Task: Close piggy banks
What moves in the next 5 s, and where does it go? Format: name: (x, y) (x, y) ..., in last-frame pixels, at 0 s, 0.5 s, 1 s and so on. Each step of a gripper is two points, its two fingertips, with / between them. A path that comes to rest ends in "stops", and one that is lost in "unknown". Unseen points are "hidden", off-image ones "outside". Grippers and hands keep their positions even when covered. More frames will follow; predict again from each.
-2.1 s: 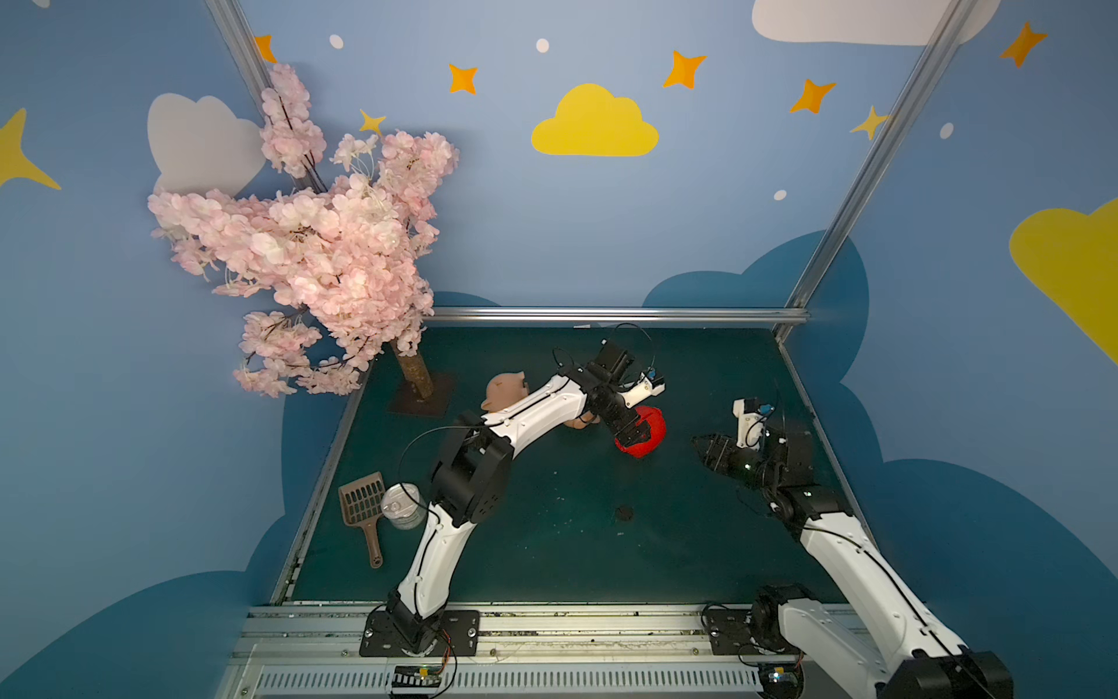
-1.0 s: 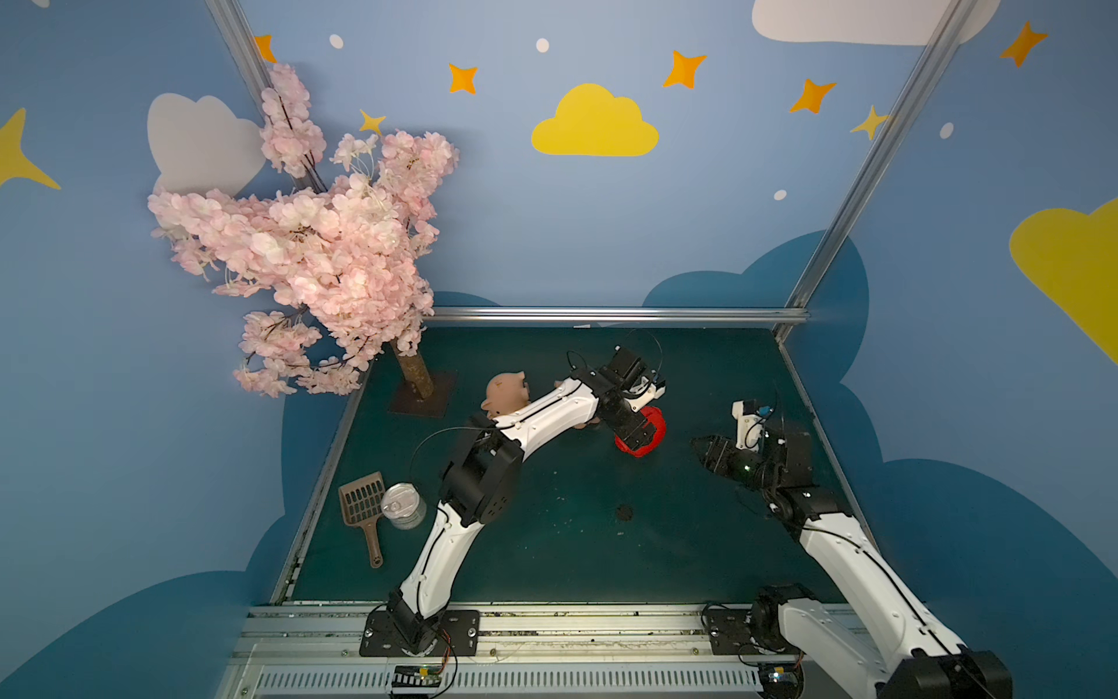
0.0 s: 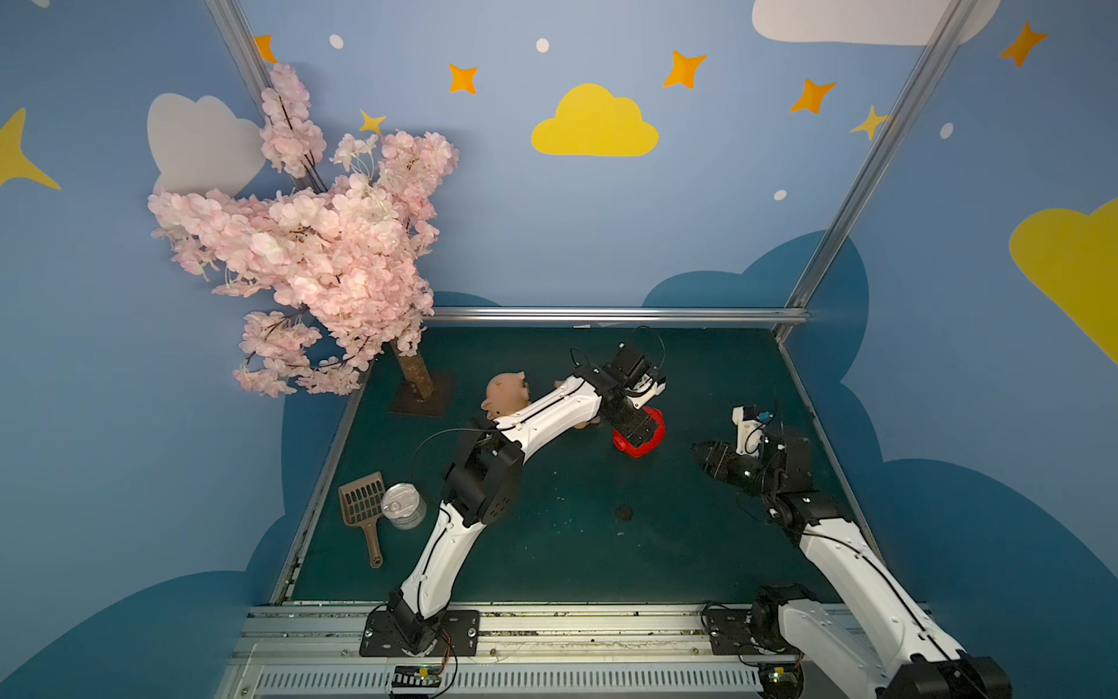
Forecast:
red piggy bank: (638, 432) (629, 438) (615, 447) (590, 461) (570, 479) (566, 482) (560, 480) (550, 472) stops
left gripper: (653, 432)/(639, 444) (642, 436)/(630, 448) (627, 444)/(617, 454) (597, 451)/(592, 460) (570, 461)/(562, 470) (566, 463)/(548, 475) (560, 461)/(537, 475) (552, 460)/(529, 470) stops
right gripper: (701, 463)/(695, 444) (698, 464)/(693, 446) (693, 467)/(688, 449) (680, 461)/(676, 449) (643, 474)/(641, 461) (632, 493)/(628, 482) (627, 506)/(623, 494) (625, 512)/(622, 500) stops

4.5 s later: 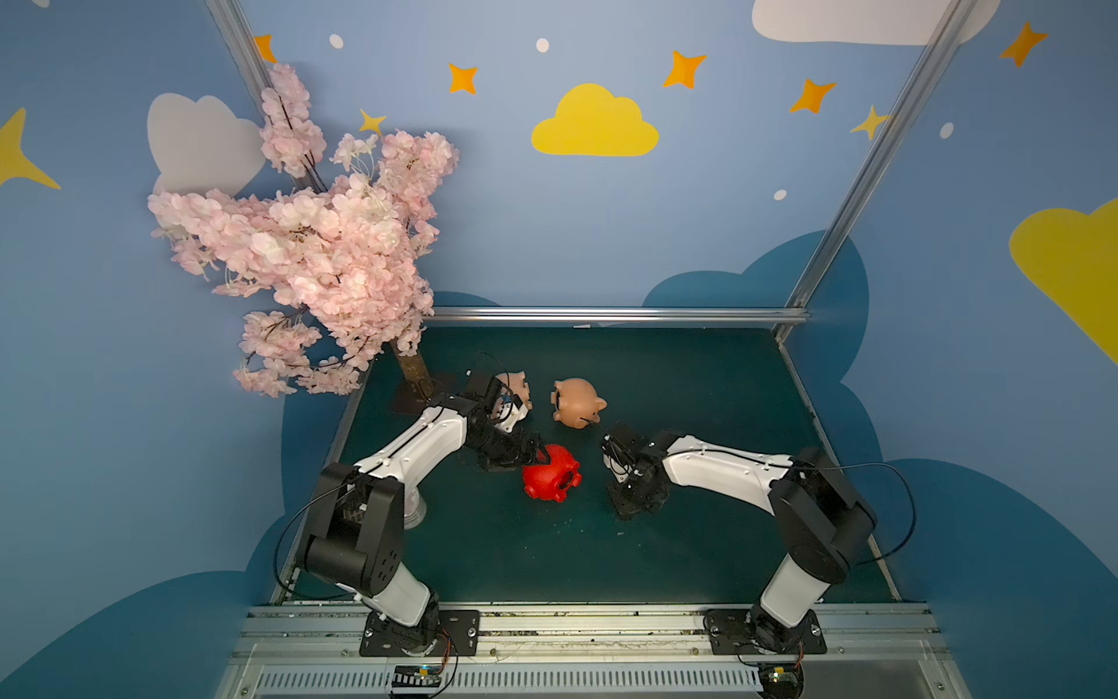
black round plug: (624, 512) (624, 512) (624, 512) (625, 512) (627, 511) (629, 507) (627, 489) (614, 483) (602, 481) (591, 479) (579, 479)
left gripper: (550, 456)/(531, 467) (550, 456)/(531, 466) (550, 456)/(531, 465) (550, 455)/(531, 464) (550, 453)/(532, 463) (550, 449)/(533, 459) (550, 437)/(535, 447) (549, 428)/(533, 440) (551, 432)/(533, 443) (554, 440)/(534, 447) (556, 442)/(535, 449)
right gripper: (624, 517)/(620, 507) (624, 517)/(620, 507) (624, 517)/(620, 507) (625, 517)/(621, 506) (628, 515)/(623, 506) (630, 511)/(626, 502) (627, 495)/(629, 484) (614, 489)/(616, 478) (602, 486)/(604, 476) (591, 485)/(593, 476) (579, 484)/(581, 475)

